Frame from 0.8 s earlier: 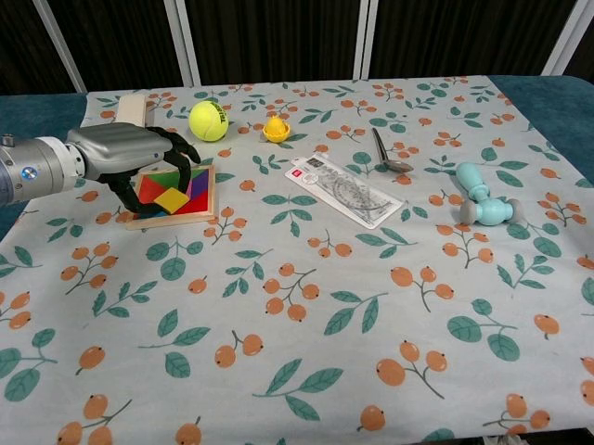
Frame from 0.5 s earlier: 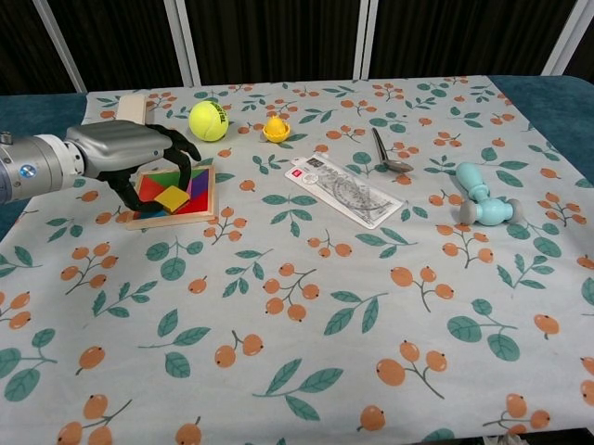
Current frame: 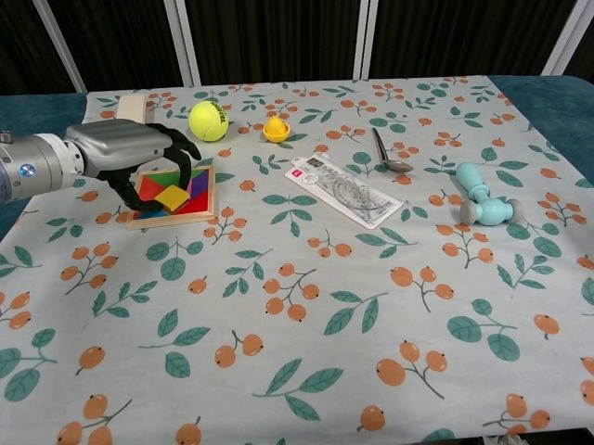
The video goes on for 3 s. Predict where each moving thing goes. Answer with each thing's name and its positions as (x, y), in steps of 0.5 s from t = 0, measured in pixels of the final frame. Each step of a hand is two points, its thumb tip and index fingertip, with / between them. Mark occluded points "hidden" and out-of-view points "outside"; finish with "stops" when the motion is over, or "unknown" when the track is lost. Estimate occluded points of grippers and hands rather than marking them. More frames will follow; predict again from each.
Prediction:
five-fingered robot hand: (160, 205)/(183, 187) (161, 207)/(191, 183) (161, 208)/(195, 180) (156, 205)/(187, 182) (155, 210)/(183, 189) (156, 209)/(184, 188) (158, 204)/(187, 181)

